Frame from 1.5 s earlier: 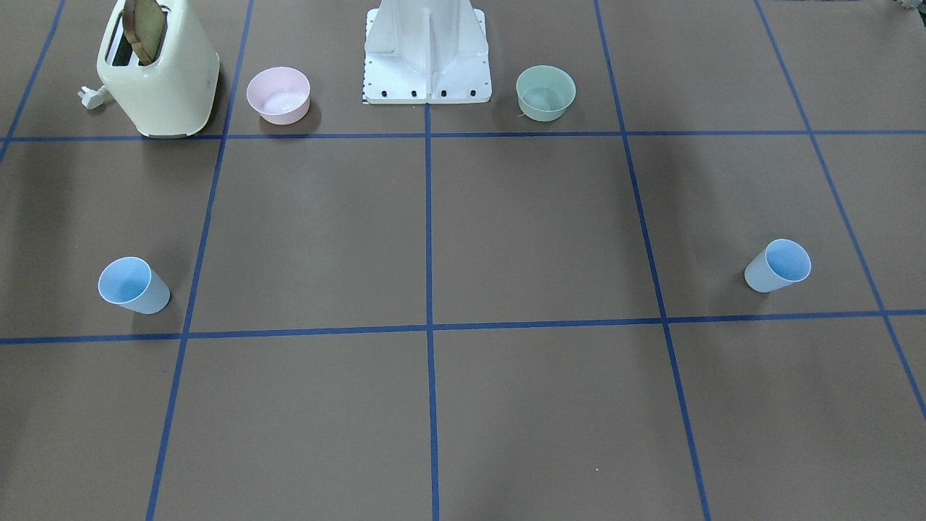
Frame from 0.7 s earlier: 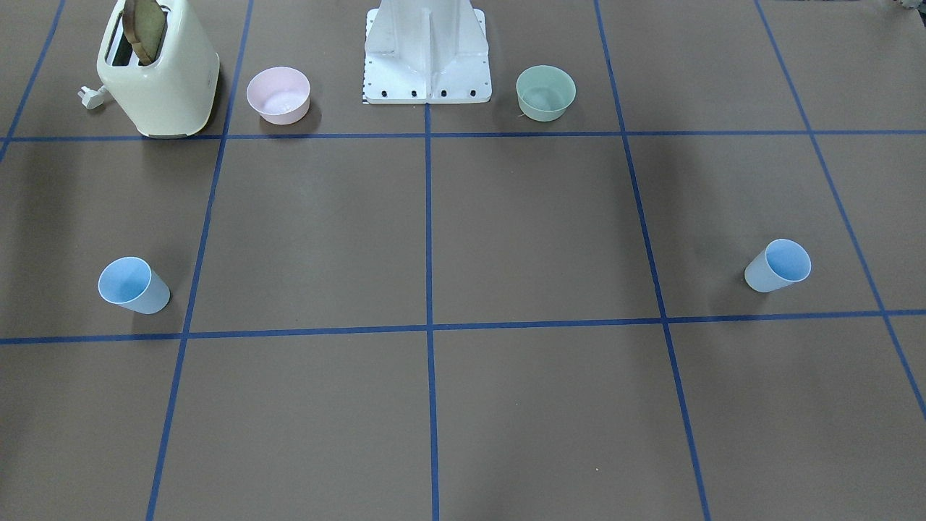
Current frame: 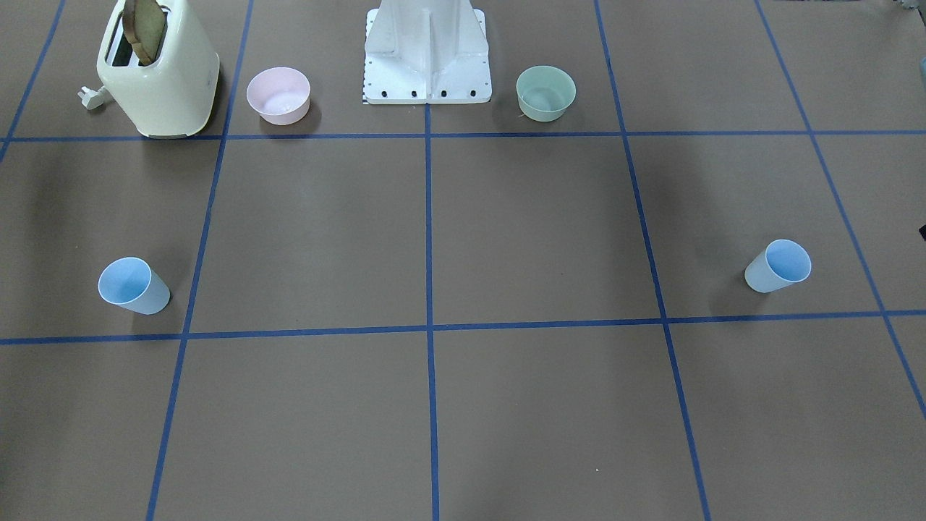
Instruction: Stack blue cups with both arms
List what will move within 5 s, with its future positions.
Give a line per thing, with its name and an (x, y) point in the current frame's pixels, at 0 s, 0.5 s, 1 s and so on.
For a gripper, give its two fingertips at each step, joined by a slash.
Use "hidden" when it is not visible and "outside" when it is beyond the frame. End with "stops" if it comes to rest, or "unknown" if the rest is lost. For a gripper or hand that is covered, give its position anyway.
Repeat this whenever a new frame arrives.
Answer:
robot's left gripper: outside/(924, 237) (917, 262)/(861, 255) (885, 270)/(830, 263) (863, 283)/(811, 275) (843, 282)/(794, 274) (843, 278)/(795, 270) (844, 275)/(796, 267) (840, 272)/(793, 263) (833, 272)/(790, 264) (829, 272)/(790, 265) (821, 272)/(790, 266)
robot's right gripper: outside (36, 267)/outside (46, 253)/outside (48, 247)/outside (48, 247)/outside (49, 249)/outside (49, 251)/outside stops

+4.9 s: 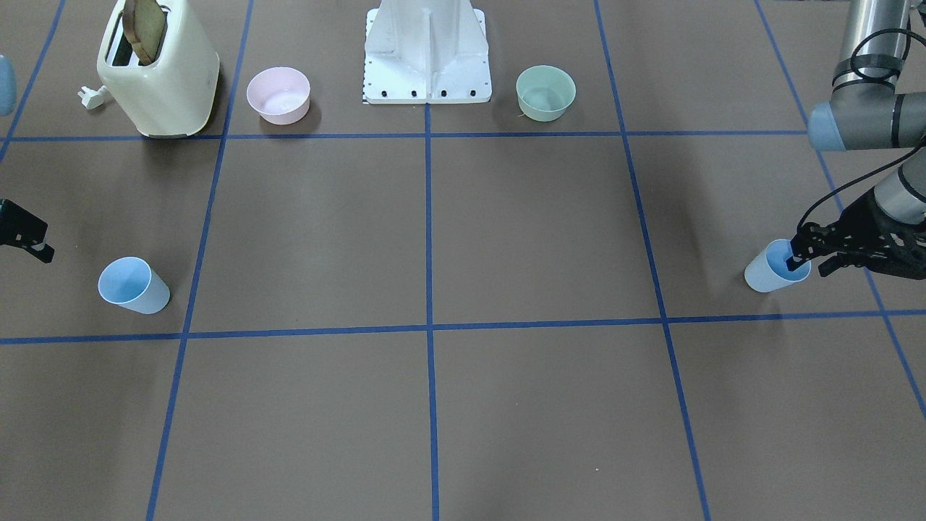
light blue cup: (777, 266) (764, 265) (751, 264) (686, 260) (575, 253) (524, 239) (480, 225) (476, 223) (473, 222) (471, 222) (462, 220)
light blue cup: (133, 285) (133, 285) (133, 285) (133, 285) (133, 285) (133, 285) (133, 285) (133, 285) (139, 289) (146, 293) (165, 294)
robot's left gripper: (821, 272)/(790, 266) (806, 271)/(797, 269) (790, 268)/(789, 268) (722, 264)/(721, 264) (600, 253)/(599, 253) (525, 231)/(523, 231) (503, 221)/(502, 221) (501, 219)/(500, 219) (501, 219)/(500, 219) (501, 219)/(500, 219) (484, 215)/(483, 216)
robot's right gripper: (49, 258)/outside (50, 259)/outside (51, 260)/outside (74, 267)/(11, 277) (105, 275)/(43, 285) (114, 282)/(54, 291) (114, 284)/(55, 292) (123, 284)/(67, 292) (111, 290)/(94, 292) (108, 294)/(106, 294) (145, 297)/(143, 297)

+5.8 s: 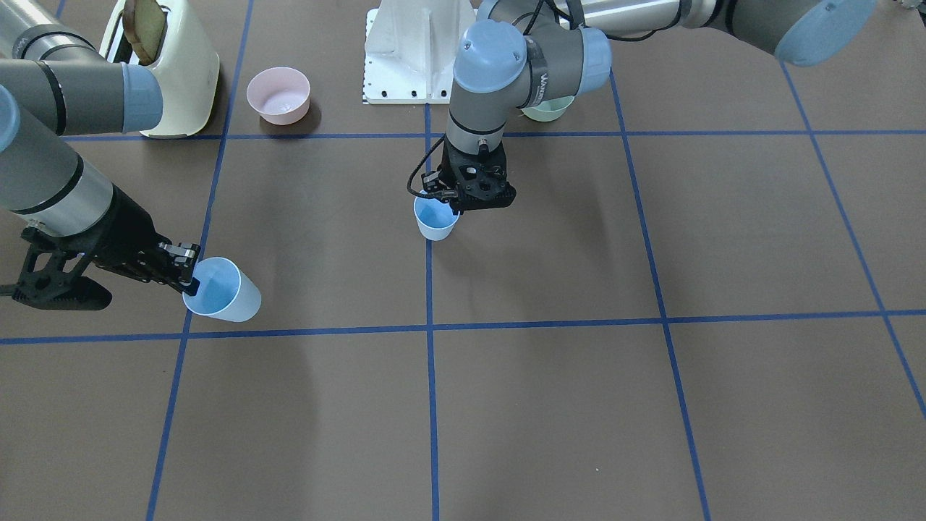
light blue cup: (221, 289) (227, 289) (232, 288) (237, 288) (241, 287) (256, 281) (310, 246) (374, 205) (417, 177) stops
robot's left gripper: (460, 210)/(459, 210) (457, 211)/(456, 211) (454, 214)/(452, 214) (451, 214)/(449, 214) (469, 209)/(430, 210) (508, 186)/(455, 183) (644, 211)/(585, 202) (807, 230)/(743, 217) (845, 230)/(781, 217) stops
robot's right gripper: (195, 289)/(193, 289) (209, 288)/(207, 288) (212, 287)/(209, 287) (212, 287)/(210, 287) (213, 287)/(211, 287) (226, 283)/(224, 283) (299, 250)/(297, 250) (366, 191)/(364, 191) (399, 168)/(397, 168) stops

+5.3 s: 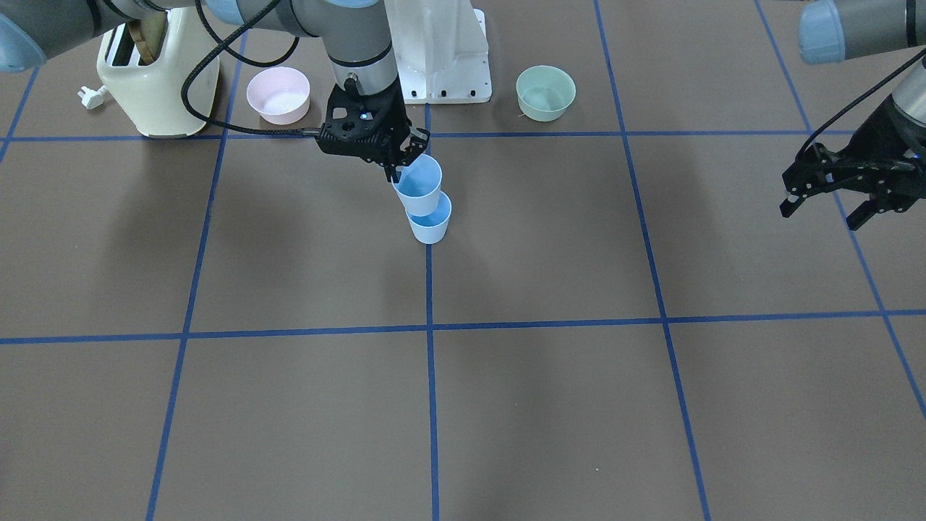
light blue cup: (418, 184) (421, 187) (424, 190) (426, 191) (427, 191) (428, 191) (430, 191) (430, 208) stops
robot's left gripper: (848, 226)/(785, 213) (849, 226)/(787, 213) (849, 226)/(787, 214) (849, 226)/(787, 214) (849, 226)/(787, 214) (848, 226)/(787, 213) (848, 226)/(786, 213) (847, 226)/(786, 213) (846, 226)/(785, 213) (854, 227)/(792, 214) (903, 229)/(839, 214)
robot's right gripper: (395, 179)/(393, 179) (397, 186)/(395, 186) (402, 186)/(400, 186) (404, 186)/(402, 186) (404, 186)/(402, 186) (406, 186)/(404, 186) (407, 186)/(404, 186) (410, 188)/(398, 187) (418, 192)/(388, 192) (341, 230)/(282, 236) (133, 268)/(65, 278)

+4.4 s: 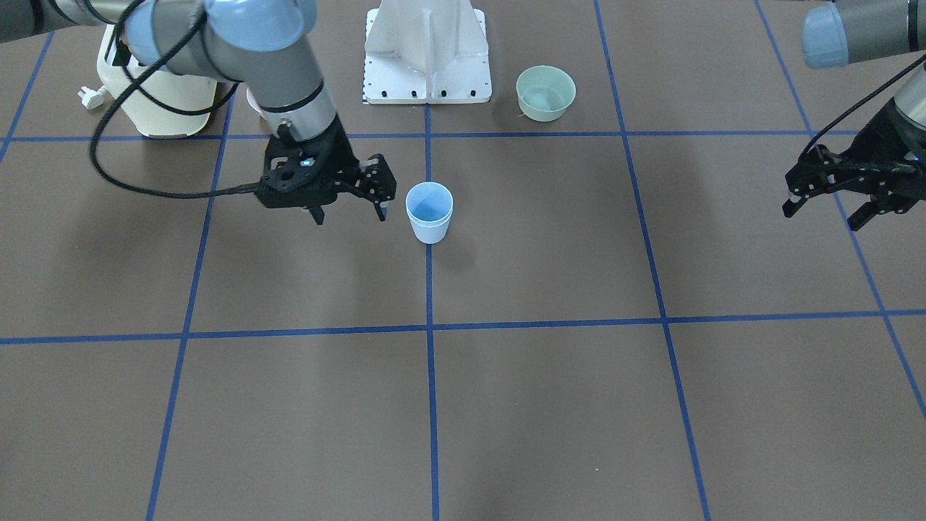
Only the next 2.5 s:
robot's left gripper: (849, 226)/(788, 213) (891, 229)/(828, 214) outside/(869, 215) outside/(877, 214) outside/(878, 213) outside/(900, 210)
robot's right gripper: (376, 219)/(319, 223) (188, 260)/(122, 269) outside outside outside outside

